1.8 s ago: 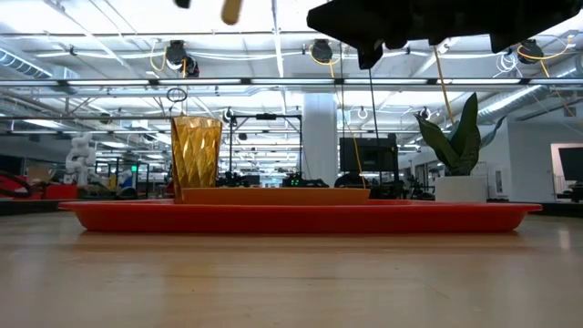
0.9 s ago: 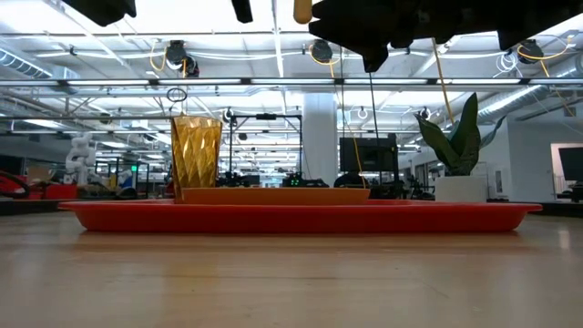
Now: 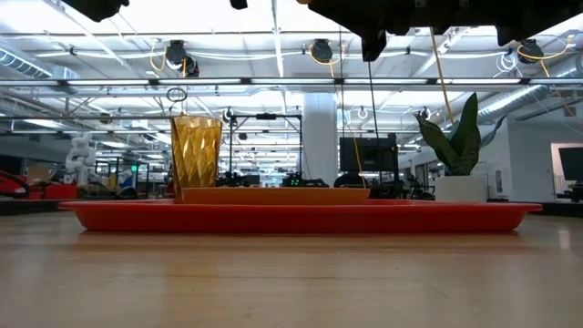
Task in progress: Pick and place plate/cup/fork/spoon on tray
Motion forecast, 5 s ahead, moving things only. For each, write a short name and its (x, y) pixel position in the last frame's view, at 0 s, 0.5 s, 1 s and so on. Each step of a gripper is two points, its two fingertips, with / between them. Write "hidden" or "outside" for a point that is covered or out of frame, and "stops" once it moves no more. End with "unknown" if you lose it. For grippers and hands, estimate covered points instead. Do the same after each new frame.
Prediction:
metal spoon with wooden handle: (302, 1) (314, 1) (327, 1) (351, 3) (373, 61) (393, 112) (401, 126) (405, 139) (410, 151) (420, 179) (426, 196)
robot's left gripper: outside outside outside outside outside outside outside outside outside (281, 5)/(282, 1) (271, 26)/(271, 22)
robot's right gripper: outside/(312, 6) outside outside (348, 14)/(348, 17) (373, 61)/(373, 63) (414, 141)/(415, 144) (421, 151)/(422, 153) (428, 169)/(429, 172) (433, 158)/(434, 161) (438, 174)/(440, 178) (443, 189)/(446, 192)

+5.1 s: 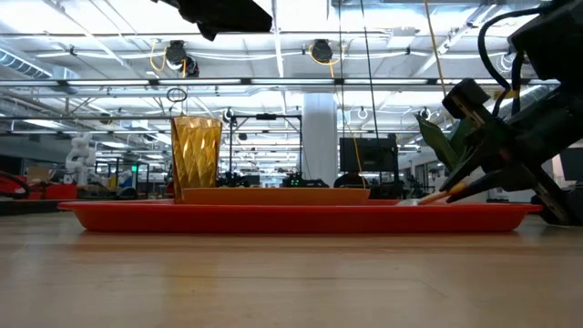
robot's left gripper: (270, 24)/(269, 20) (263, 19)/(262, 14) (259, 20)/(257, 15) (258, 22)/(257, 17) (254, 22)/(252, 16) (250, 15)/(247, 9) (250, 15)/(247, 9) (246, 10)/(243, 3) (246, 10)/(243, 3) (244, 7)/outside (243, 4)/outside
robot's right gripper: (443, 190)/(445, 193) (433, 192)/(436, 195) (429, 191)/(436, 199) (425, 188)/(432, 196) (429, 191)/(436, 199) (433, 192)/(440, 200) (429, 192)/(437, 199) (436, 198)/(444, 205) (432, 191)/(448, 206) (439, 176)/(460, 193) (449, 172)/(471, 187)

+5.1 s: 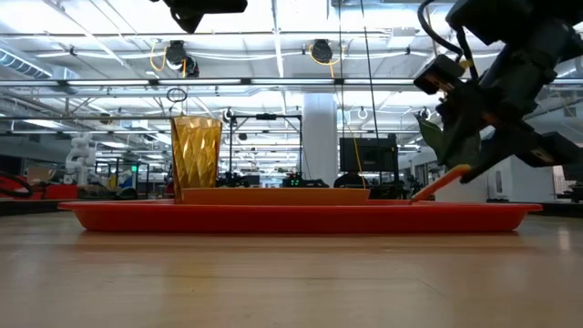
metal spoon with wooden handle: (425, 192) (422, 209) (422, 209) (422, 209) (422, 209) (422, 209) (421, 209) (417, 209) (408, 209) stops
robot's left gripper: (243, 4)/outside (243, 3)/outside (244, 2)/outside (243, 7)/outside (254, 24)/(253, 18) (261, 44)/(261, 39) (261, 48)/(262, 43) (261, 48)/(262, 43) (261, 49)/(261, 45) (259, 53)/(259, 49) (259, 54)/(259, 50)
robot's right gripper: (441, 164)/(462, 179) (442, 165)/(462, 180) (447, 155)/(454, 167) (449, 190)/(449, 190) (446, 208)/(446, 208) (431, 199)/(431, 199) (431, 201)/(431, 201) (432, 213)/(432, 213) (426, 215)/(426, 215) (426, 214)/(426, 214) (416, 163)/(416, 163)

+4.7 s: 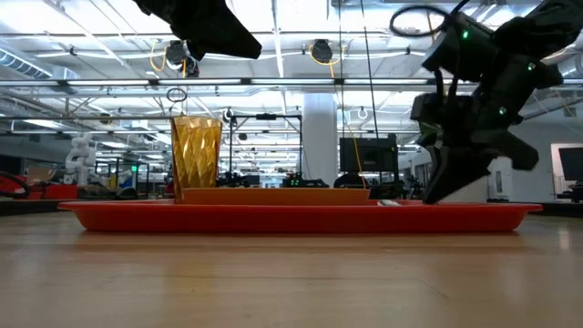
robot's left gripper: (259, 53)/(259, 49) (260, 52)/(260, 48) (263, 44)/(264, 41) (238, 45)/(238, 41) (202, 67)/(201, 64) (179, 96)/(177, 93) (172, 111)/(170, 109) (173, 109)/(171, 107) (174, 102)/(172, 99) stops
robot's right gripper: (426, 202)/(426, 202) (414, 132)/(414, 132) (411, 61)/(411, 61) (411, 49)/(411, 49) (415, 62)/(415, 62) (431, 79)/(431, 79) (439, 85)/(439, 85) (445, 87)/(445, 87) (457, 69)/(457, 69) (458, 77)/(458, 77) (460, 86)/(460, 86)

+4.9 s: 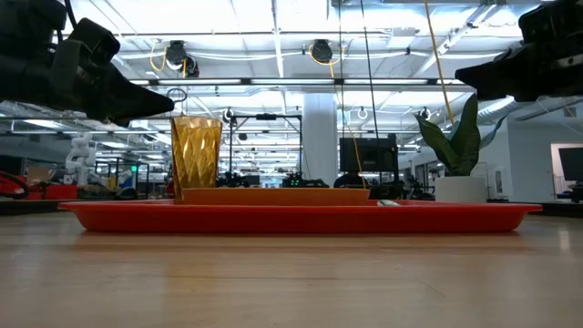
robot's left gripper: (174, 103)/(172, 101) (168, 100)/(166, 97) (154, 81)/(151, 79) (144, 68)/(140, 65) (146, 73)/(143, 71) stops
robot's right gripper: (459, 86)/(459, 86) (461, 87)/(461, 87) (459, 65)/(459, 65) stops

